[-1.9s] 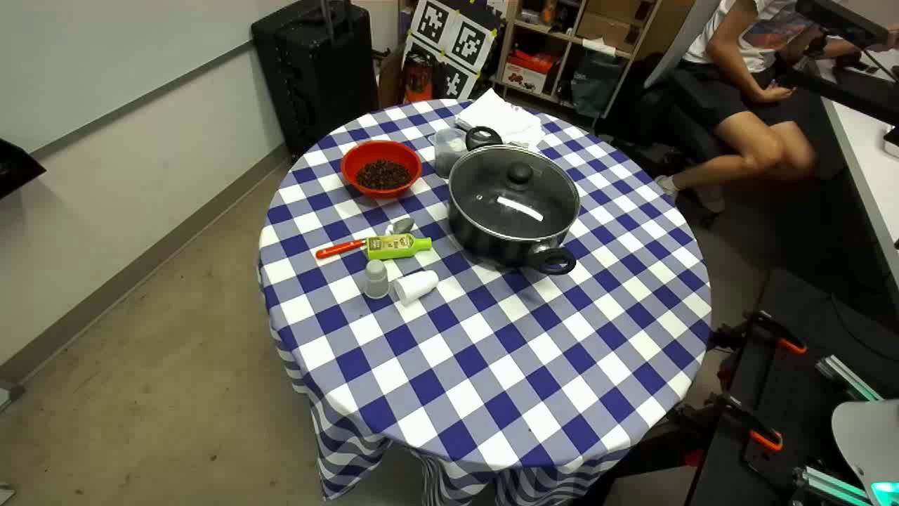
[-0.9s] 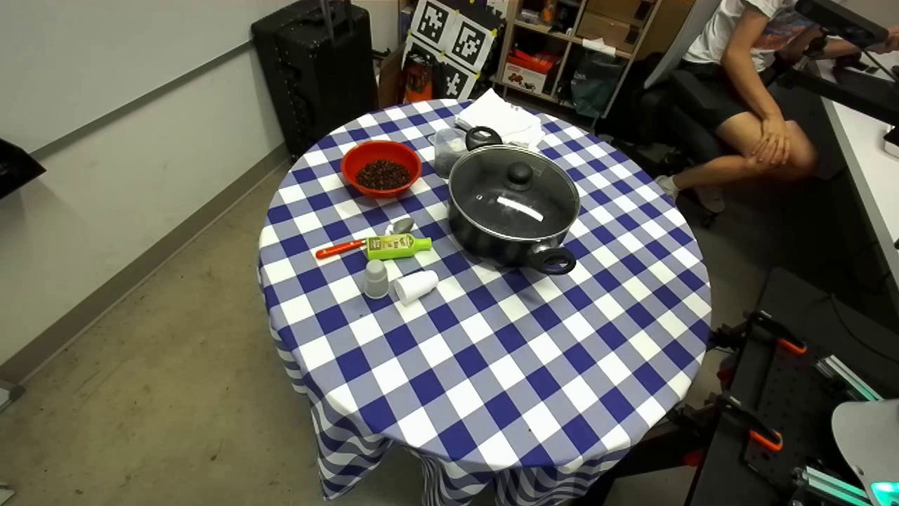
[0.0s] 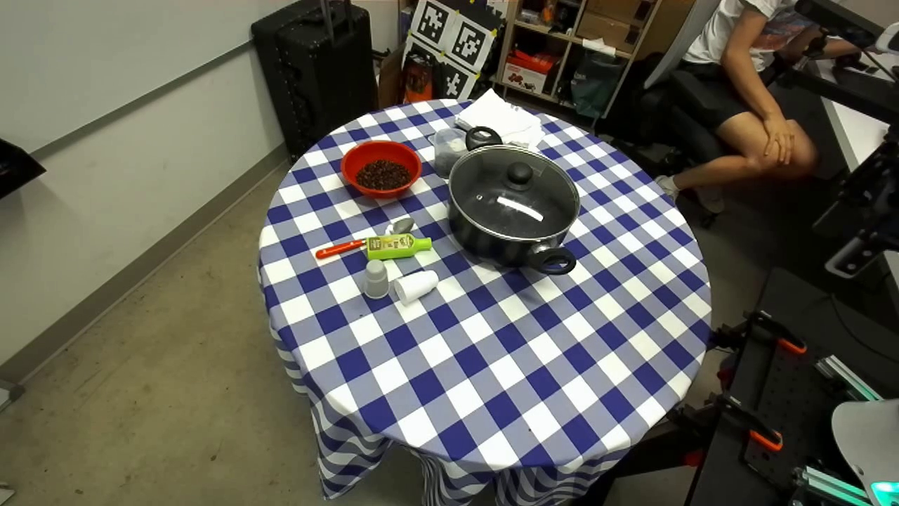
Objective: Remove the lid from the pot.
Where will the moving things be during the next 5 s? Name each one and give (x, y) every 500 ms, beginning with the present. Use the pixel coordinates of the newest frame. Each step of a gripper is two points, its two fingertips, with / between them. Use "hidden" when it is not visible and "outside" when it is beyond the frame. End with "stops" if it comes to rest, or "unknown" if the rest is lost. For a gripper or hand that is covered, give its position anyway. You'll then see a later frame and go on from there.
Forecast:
gripper: (820, 231)/(832, 268) (751, 191)/(744, 222) (691, 150)/(676, 175) (643, 125)/(619, 146) (598, 124)/(569, 145) (570, 137)/(539, 157) (552, 150)/(521, 169) (546, 155)/(515, 174) (541, 159)/(510, 178) (538, 163)/(507, 182) (534, 163)/(503, 181)

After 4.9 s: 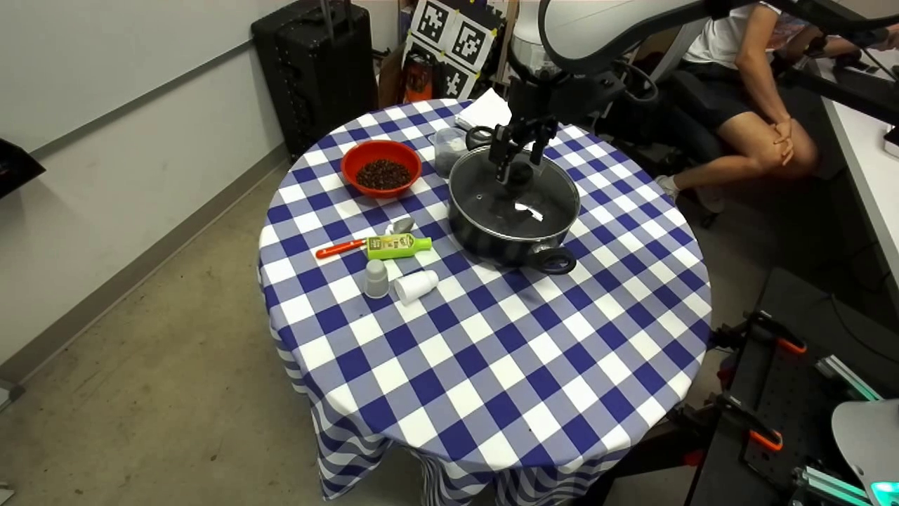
glass pot lid with black knob: (514, 193) (514, 193) (515, 193) (547, 163) (584, 130) (644, 151) (667, 185) (660, 212) (647, 229) (636, 234) (630, 229)
gripper: (534, 163)/(503, 181) (529, 172)/(512, 182) (530, 172)/(513, 181) (538, 144)/(521, 152) (597, 101)/(578, 108) (668, 125)/(649, 130) (687, 167)/(669, 169) (681, 196)/(662, 199) (664, 215)/(646, 217) (651, 222)/(633, 223) (645, 216)/(627, 216)

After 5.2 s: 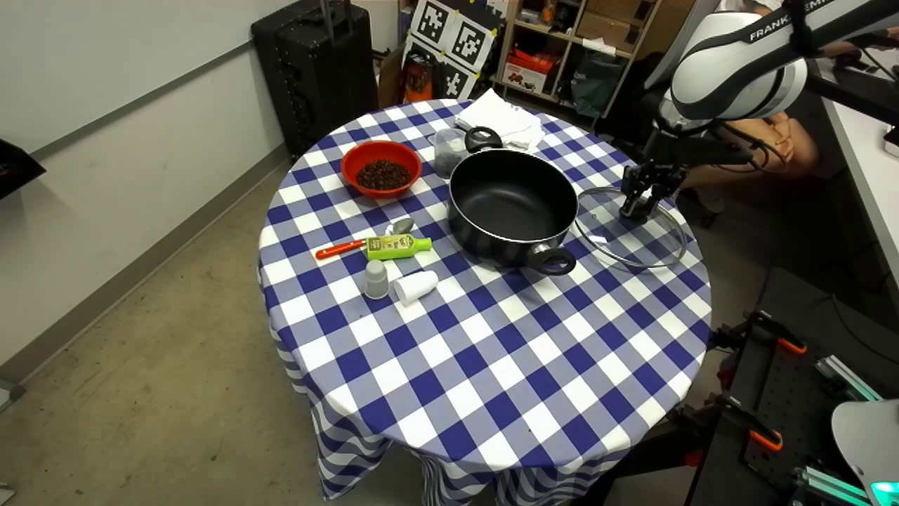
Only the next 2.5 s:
gripper: (645, 213)/(627, 214) (642, 215)/(624, 216) (643, 214)/(617, 215) (648, 205)/(615, 206) (661, 200)/(628, 201) (661, 201)/(628, 202)

